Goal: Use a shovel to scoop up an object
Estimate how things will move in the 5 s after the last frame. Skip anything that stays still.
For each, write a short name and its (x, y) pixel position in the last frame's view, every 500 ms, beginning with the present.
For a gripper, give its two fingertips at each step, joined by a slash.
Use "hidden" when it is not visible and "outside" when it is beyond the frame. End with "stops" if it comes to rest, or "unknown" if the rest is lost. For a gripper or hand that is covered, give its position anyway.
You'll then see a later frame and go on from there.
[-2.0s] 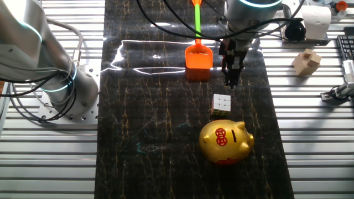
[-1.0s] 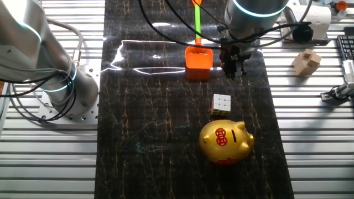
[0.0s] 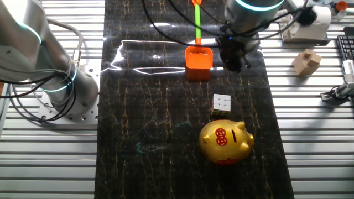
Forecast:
gripper: (227, 68)/(227, 68) (229, 65)/(229, 65) (229, 65)/(229, 65) (230, 65)/(230, 65) (229, 65)/(229, 65) (218, 52)/(218, 52) (209, 31)/(209, 31) (208, 26)/(208, 26) stops

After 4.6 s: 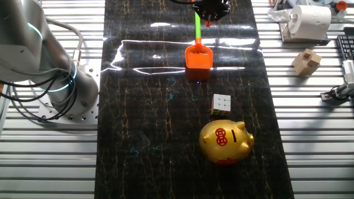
gripper: (208, 26)/(208, 26) (208, 26)/(208, 26) (208, 26)/(208, 26) (208, 26)/(208, 26) (208, 22)/(208, 22) (203, 17)/(204, 18) (200, 16)/(205, 16) (196, 15)/(205, 16) (194, 17)/(204, 18) (194, 18)/(203, 20) (192, 19)/(202, 21)

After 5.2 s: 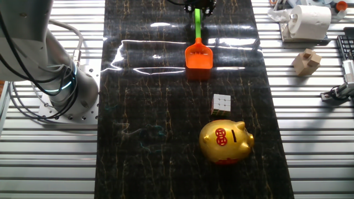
orange toy shovel with green shaft: (198, 34) (198, 34) (196, 34) (194, 34) (194, 34) (194, 34) (192, 33) (194, 33) (197, 33) (202, 34) (207, 38)
gripper: (192, 19)/(202, 21) (195, 21)/(199, 22) (195, 21)/(199, 22) (195, 21)/(199, 22) (195, 21)/(199, 22) (195, 21)/(199, 22) (195, 21)/(199, 21) (198, 18)/(202, 18) (199, 16)/(203, 17) (205, 16)/(209, 16) (210, 17)/(214, 17)

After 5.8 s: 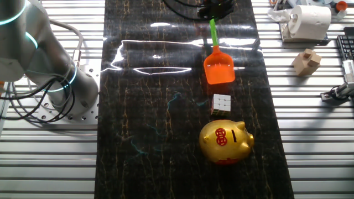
orange toy shovel with green shaft: (215, 44) (212, 49) (213, 49) (213, 50) (213, 52) (213, 53) (213, 53) (213, 54) (213, 55) (213, 56) (213, 58)
gripper: (209, 22)/(213, 22) (207, 25)/(212, 24) (207, 25)/(212, 25) (208, 26)/(212, 26) (207, 28)/(212, 28) (207, 29)/(212, 29) (208, 30)/(212, 29) (207, 30)/(211, 29) (207, 30)/(211, 29) (207, 32)/(211, 32) (206, 35)/(210, 34)

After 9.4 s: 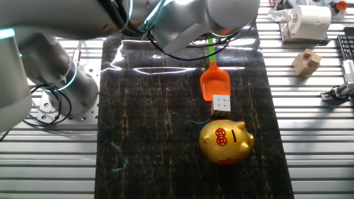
orange toy shovel with green shaft: (213, 59) (212, 59) (211, 59) (211, 59) (211, 59) (211, 59) (211, 60) (211, 63) (211, 65) (211, 68) (211, 70)
Rubik's cube: (221, 105) (221, 105) (221, 105) (221, 105) (221, 105) (221, 105) (221, 105) (220, 107) (219, 109) (219, 111) (219, 112)
gripper: (207, 35)/(211, 34) (207, 35)/(211, 34) (206, 34)/(210, 34) (207, 34)/(211, 34) (206, 34)/(211, 34) (206, 34)/(211, 34) (206, 35)/(211, 35) (206, 38)/(210, 37) (206, 41)/(210, 41) (206, 44)/(210, 43) (205, 47)/(209, 46)

